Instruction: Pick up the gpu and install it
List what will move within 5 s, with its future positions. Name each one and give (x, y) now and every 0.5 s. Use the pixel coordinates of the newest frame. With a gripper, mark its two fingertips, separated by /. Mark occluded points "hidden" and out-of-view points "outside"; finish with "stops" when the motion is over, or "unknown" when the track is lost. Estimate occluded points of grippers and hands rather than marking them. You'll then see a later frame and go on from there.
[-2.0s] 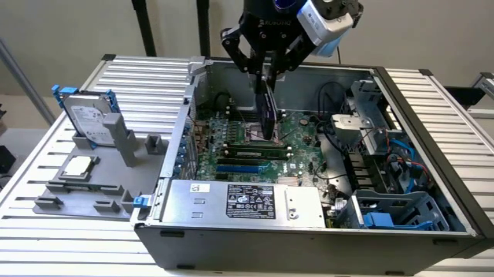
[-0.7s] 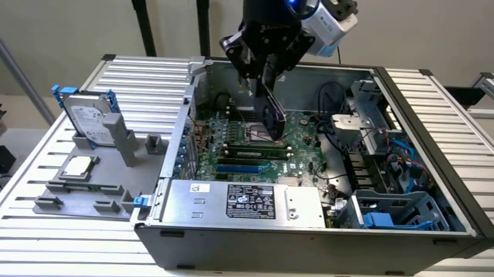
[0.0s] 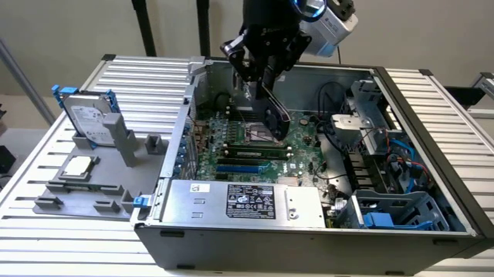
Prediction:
black graphics card: (264, 108) (263, 108) (262, 109) (261, 110) (260, 111) (259, 113) (258, 114) (257, 115) (256, 117) stops
gripper: (261, 94)/(261, 94) (260, 95)/(260, 95) (259, 97)/(259, 97) (259, 100)/(259, 100) (258, 103)/(258, 103) (258, 106)/(258, 106) (257, 108)/(257, 108) (257, 110)/(257, 110) (256, 112)/(256, 112) (256, 115)/(256, 115) (255, 117)/(255, 117)

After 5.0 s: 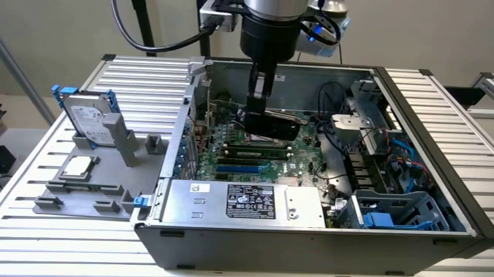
black graphics card: (255, 121) (255, 123) (255, 125) (254, 129) (252, 134) (248, 138) (244, 141) (244, 144) (243, 146) (241, 150) (239, 153)
gripper: (255, 117)/(255, 117) (255, 119)/(255, 119) (255, 121)/(255, 121) (254, 125)/(254, 125) (252, 131)/(252, 131) (246, 134)/(246, 134) (245, 137)/(245, 137) (244, 140)/(244, 140) (243, 143)/(243, 143) (242, 147)/(242, 147) (241, 150)/(241, 150)

